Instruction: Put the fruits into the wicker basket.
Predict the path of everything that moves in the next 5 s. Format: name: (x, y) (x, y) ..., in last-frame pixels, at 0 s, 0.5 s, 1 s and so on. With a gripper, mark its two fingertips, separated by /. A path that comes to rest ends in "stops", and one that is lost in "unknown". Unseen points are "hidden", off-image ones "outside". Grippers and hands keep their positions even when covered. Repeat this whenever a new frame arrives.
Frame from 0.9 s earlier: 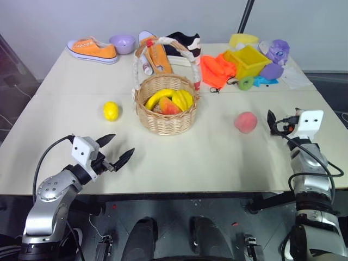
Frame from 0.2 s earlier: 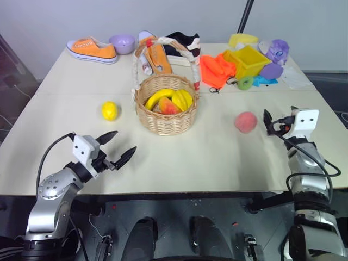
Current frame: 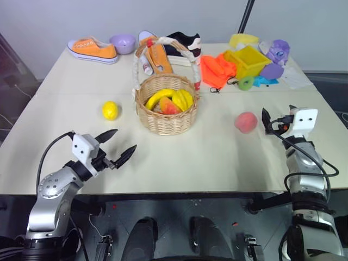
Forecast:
pink peach: (246, 122) (246, 122) (246, 122) (246, 122) (245, 120) (234, 115) (176, 94) (153, 99) (150, 102) stops
left gripper: (118, 129)/(136, 145) (119, 124)/(138, 140) (135, 135)/(149, 154) (136, 133)/(151, 152) (132, 133)/(148, 150) (109, 127)/(128, 142) (112, 123)/(132, 136) (113, 121)/(133, 134) (97, 121)/(120, 131) (88, 117)/(114, 121) (93, 108)/(119, 107)
right gripper: (263, 108)/(289, 105) (253, 108)/(282, 100) (241, 125)/(267, 117) (236, 113)/(257, 106) (235, 118)/(250, 110) (225, 114)/(241, 106) (169, 95)/(185, 83) (146, 88)/(165, 72) (191, 124)/(208, 104) (196, 139)/(211, 117) (185, 140)/(198, 116)

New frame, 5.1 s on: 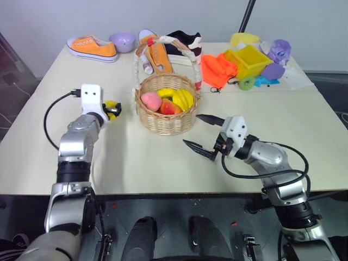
pink peach: (150, 102) (150, 102) (150, 102) (150, 102) (150, 102) (150, 102) (150, 102) (152, 99) (238, 81) (260, 93) (274, 101)
yellow lemon: (110, 111) (112, 110) (114, 109) (154, 83) (170, 91) (169, 89) (169, 89) (172, 88) (265, 75) (287, 94) (302, 106)
wicker basket: (166, 98) (166, 98) (166, 98) (166, 98) (166, 98) (166, 98) (166, 98) (168, 96) (259, 82) (279, 98) (293, 108)
left gripper: (94, 106)/(120, 104) (101, 108)/(122, 107) (106, 110)/(122, 110) (145, 82)/(164, 86) (154, 73)/(180, 75) (122, 108)/(143, 119) (98, 132)/(119, 146) (101, 126)/(123, 141) (144, 119)/(158, 139) (162, 116)/(173, 137) (164, 115)/(175, 135)
right gripper: (183, 140)/(196, 115) (182, 140)/(196, 116) (183, 140)/(197, 117) (191, 122)/(208, 102) (193, 121)/(211, 102) (192, 100)/(213, 85) (185, 87)/(207, 76) (194, 83)/(202, 82) (294, 79)/(303, 78) (307, 94)/(321, 98) (295, 110)/(327, 109)

